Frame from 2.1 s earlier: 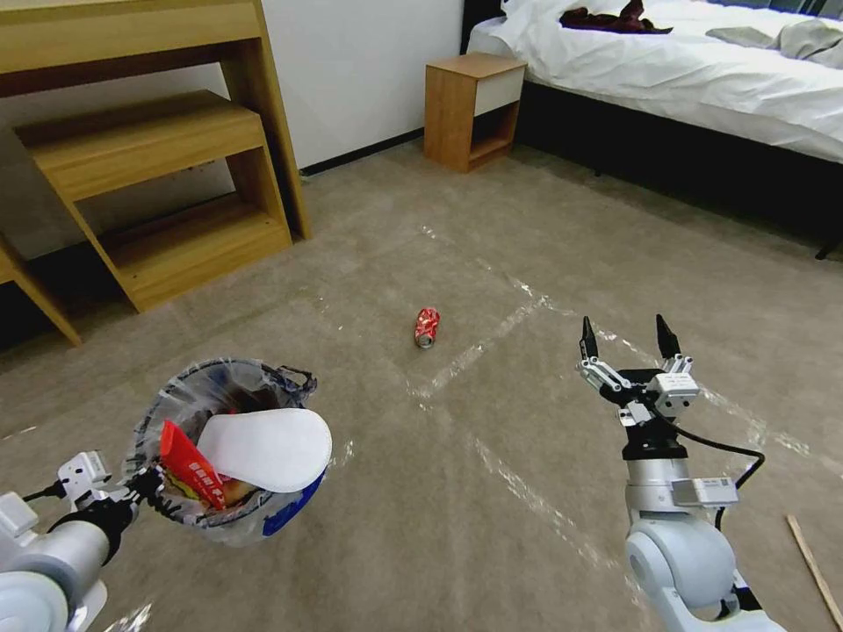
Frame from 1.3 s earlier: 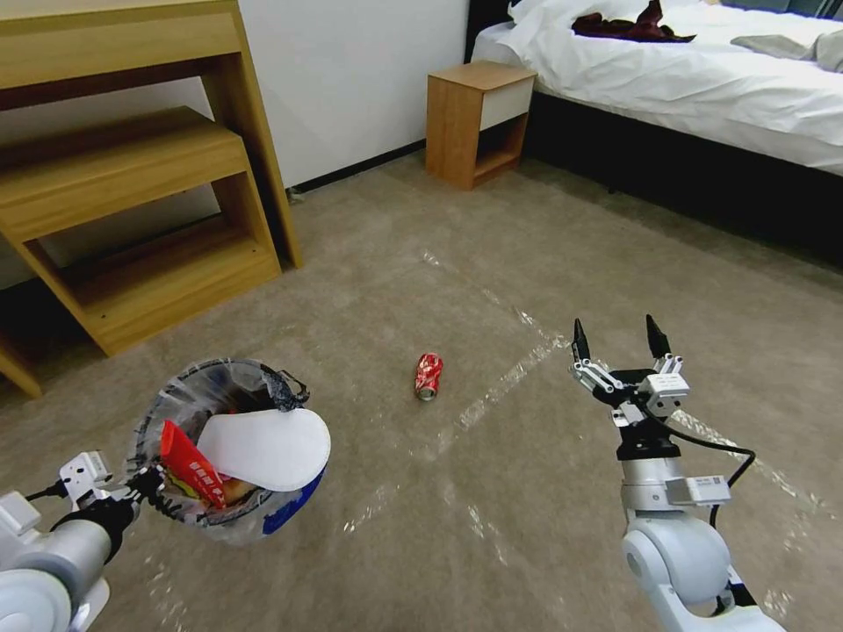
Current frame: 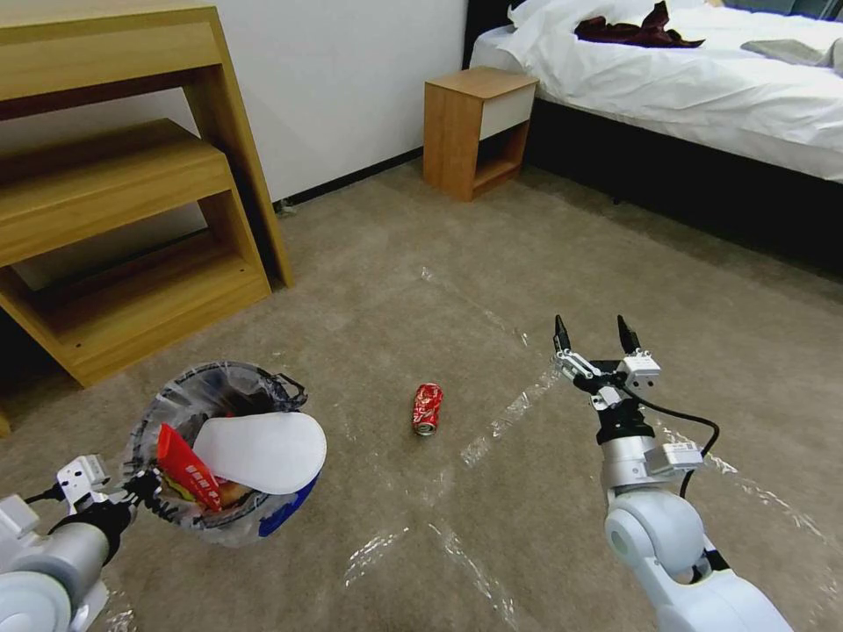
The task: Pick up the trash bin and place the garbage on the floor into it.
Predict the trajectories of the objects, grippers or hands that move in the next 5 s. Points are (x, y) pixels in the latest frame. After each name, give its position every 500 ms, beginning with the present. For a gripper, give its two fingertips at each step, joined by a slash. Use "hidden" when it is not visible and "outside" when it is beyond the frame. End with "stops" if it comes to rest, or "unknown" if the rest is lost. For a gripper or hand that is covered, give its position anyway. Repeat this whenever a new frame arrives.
red crushed soda can: (427, 409) (427, 415) (428, 424) (428, 425) (428, 425) (428, 425) (428, 425) (423, 425) (426, 428) (432, 407) (410, 320)
robot's left gripper: (166, 459)/(167, 459) (161, 458)/(162, 458) (162, 459)/(163, 459) (156, 466)/(157, 466) (151, 473)/(152, 473) (153, 474)/(154, 474) (158, 473)/(158, 472) (161, 468)/(162, 468) (165, 467)/(166, 467) (164, 471)/(165, 470) (167, 462)/(168, 462)
robot's right gripper: (621, 320)/(559, 319) (609, 319)/(548, 320) (580, 340)/(525, 333) (499, 424)/(452, 412) (474, 445)/(430, 436) (465, 447)/(425, 436) (449, 435)/(412, 424) (436, 433)/(416, 427) (436, 428)/(433, 427) (440, 424)/(440, 424) (432, 313)/(431, 313)

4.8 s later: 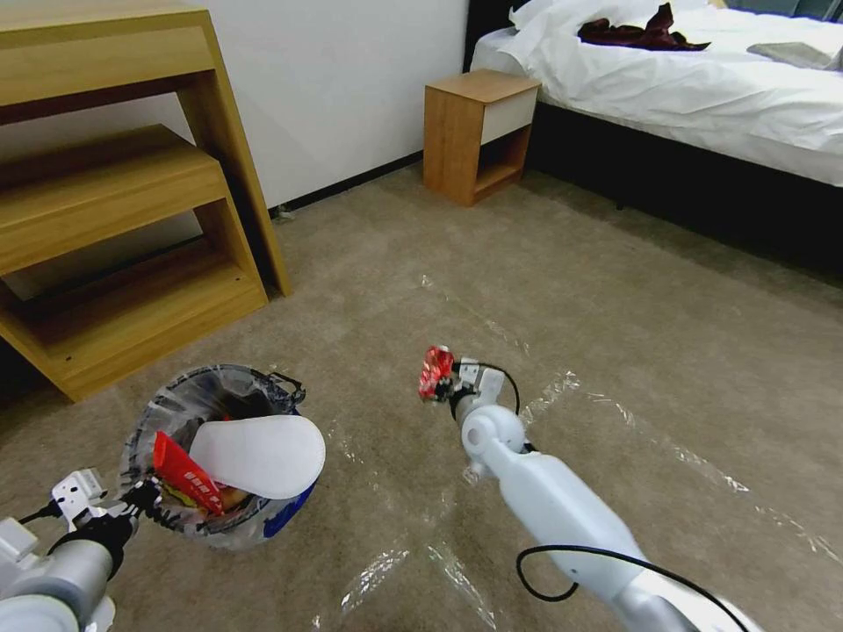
red crushed soda can: (436, 374) (371, 240) (234, 315) (203, 370) (201, 421) (192, 435) (196, 435) (194, 436) (186, 450) (200, 461) (210, 469)
robot's left gripper: (164, 467)/(164, 466) (172, 462)/(172, 461) (176, 459)/(176, 459) (173, 455)/(173, 455) (173, 452)/(173, 452) (171, 452)/(172, 451) (172, 452)/(173, 452) (170, 452)/(171, 452) (170, 453)/(171, 452) (171, 454)/(171, 454) (169, 459)/(169, 459)
robot's right gripper: (444, 382)/(444, 382) (387, 248)/(386, 248) (252, 305)/(252, 305) (233, 393)/(233, 393) (232, 416)/(231, 416) (204, 430)/(204, 430) (218, 425)/(218, 426) (228, 417)/(223, 422) (235, 403)/(206, 440) (247, 389)/(199, 448) (232, 343)/(173, 397)

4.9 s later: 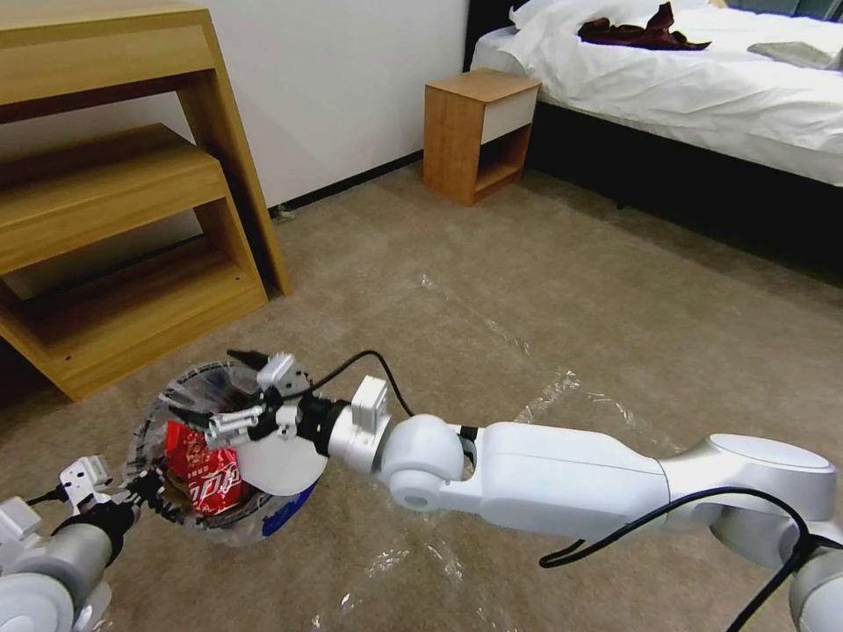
red crushed soda can: (211, 470) (207, 463) (196, 462) (192, 461) (202, 475) (213, 486) (215, 489) (216, 489) (217, 490) stops
trash bin with plastic liner: (225, 453) (220, 452) (207, 448) (200, 446) (212, 461) (227, 474) (231, 477) (231, 478) (233, 479) stops
robot's left gripper: (170, 457)/(170, 456) (165, 458)/(165, 458) (150, 458)/(150, 458) (140, 453)/(140, 452) (153, 467)/(154, 466) (172, 478)/(172, 478) (170, 476)/(170, 476) (172, 477)/(172, 477) (175, 478)/(175, 478) stops
robot's right gripper: (235, 362)/(179, 418) (266, 181)/(192, 209) (463, 51)/(406, 45) (718, 162)/(653, 153) (688, 310)/(618, 303) (674, 311)/(607, 305) (660, 320)/(594, 316) (651, 325)/(586, 322) (643, 327)/(579, 324) stops

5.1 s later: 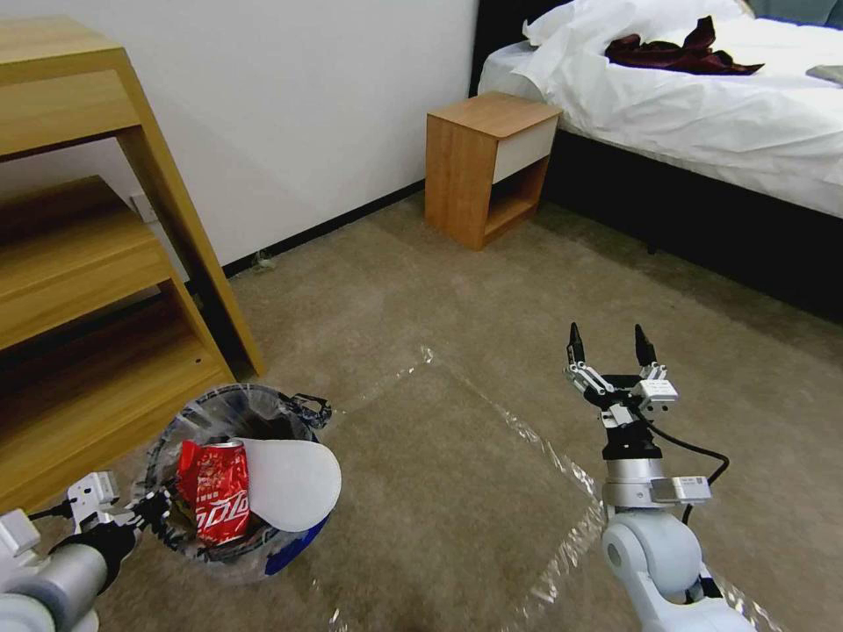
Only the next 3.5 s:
red crushed soda can: (221, 494) (221, 495) (229, 504) (236, 512) stops
trash bin with plastic liner: (237, 483) (237, 485) (245, 494) (253, 503) (254, 507) stops
robot's left gripper: (180, 481)/(180, 481) (180, 483)/(180, 483) (190, 490)/(190, 490) (195, 498)/(195, 498) stops

